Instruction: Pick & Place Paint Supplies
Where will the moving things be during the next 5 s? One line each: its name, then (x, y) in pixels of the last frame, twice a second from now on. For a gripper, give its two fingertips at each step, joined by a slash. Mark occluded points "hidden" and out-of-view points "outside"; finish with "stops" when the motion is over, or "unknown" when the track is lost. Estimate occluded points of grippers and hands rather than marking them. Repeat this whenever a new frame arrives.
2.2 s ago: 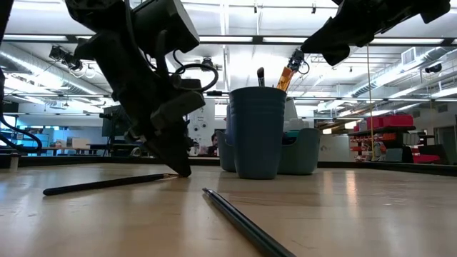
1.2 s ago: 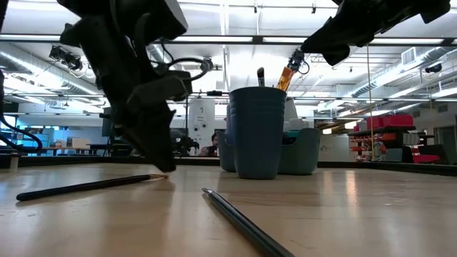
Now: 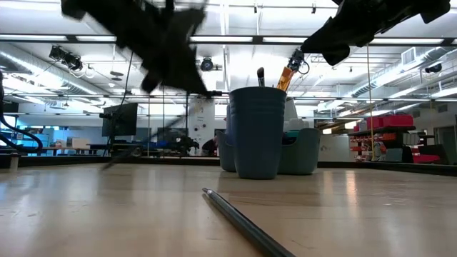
black paintbrush with orange bristles: (154, 136) (235, 13) (251, 72) hidden hidden hidden hidden hidden hidden hidden hidden
black fine-tipped paintbrush: (249, 228) (249, 228) (249, 228) (249, 228) (249, 228) (256, 226) (291, 216) (319, 206) hidden hidden (240, 74)
robot's left gripper: (207, 107)/(207, 107) outside (265, 25)/(265, 24) (261, 54)/(264, 53) (240, 48)/(239, 41) (213, 123)/(185, 108) (210, 198)/(183, 202) (218, 193)/(205, 197) (225, 188)/(224, 188) (231, 19)/(231, 19) (214, 28)/(214, 28)

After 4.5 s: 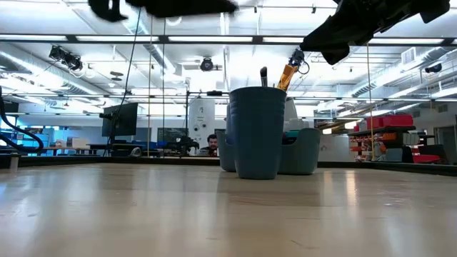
black fine-tipped paintbrush: hidden (240, 74) (239, 86) hidden (257, 127) stops
robot's left gripper: (231, 19)/(231, 19) (214, 28)/(214, 28) (214, 56)/(213, 57) (225, 50)/(222, 56) outside outside (121, 18)/(119, 17) (128, 26)/(126, 25) (112, 13)/(110, 11) outside outside
robot's right gripper: (305, 43)/(302, 48) (305, 43)/(302, 48) (305, 43)/(302, 47) (305, 43)/(302, 47) (296, 22)/(293, 26) (295, 19)/(292, 23) (293, 12)/(290, 17) outside/(287, 4) outside outside outside

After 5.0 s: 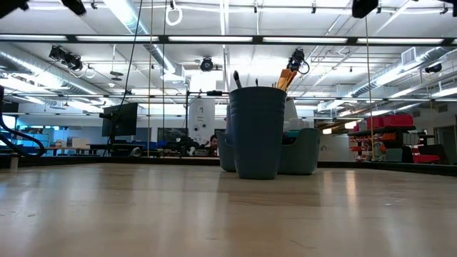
robot's left gripper: outside outside outside outside outside (112, 7)/(111, 4) (109, 24)/(107, 22) (118, 58)/(117, 57) stops
robot's right gripper: outside outside outside outside outside (391, 15)/(384, 20) (392, 18)/(384, 23) (389, 50)/(380, 54) stops

